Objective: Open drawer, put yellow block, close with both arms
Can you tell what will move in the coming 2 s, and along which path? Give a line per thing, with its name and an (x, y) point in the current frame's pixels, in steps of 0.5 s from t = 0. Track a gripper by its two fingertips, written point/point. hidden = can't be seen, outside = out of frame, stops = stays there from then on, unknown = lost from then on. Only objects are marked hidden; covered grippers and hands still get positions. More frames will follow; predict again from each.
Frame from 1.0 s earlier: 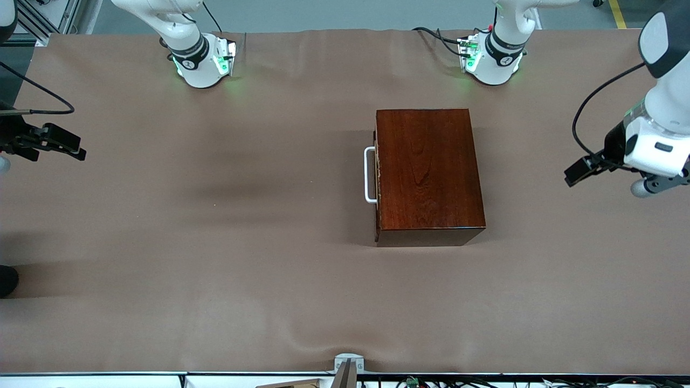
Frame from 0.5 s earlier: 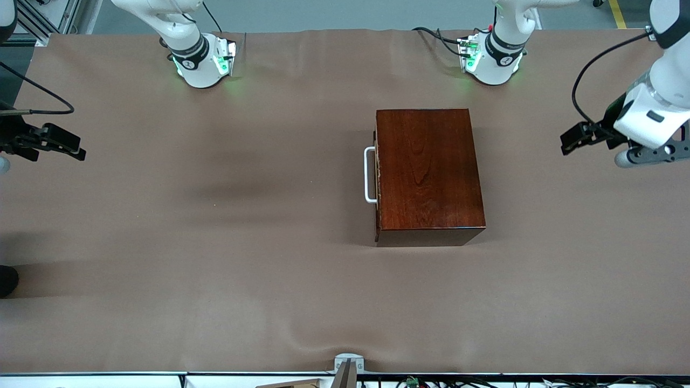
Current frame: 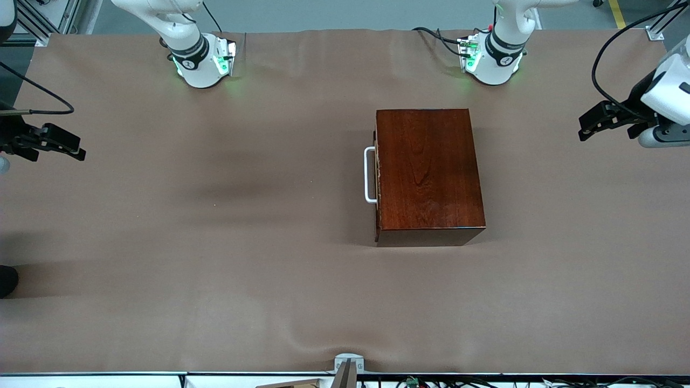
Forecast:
robot's left gripper: (582, 138)/(628, 135) (580, 140)/(625, 138) (577, 140)/(622, 137) (575, 144)/(619, 142) (569, 143)/(613, 142)

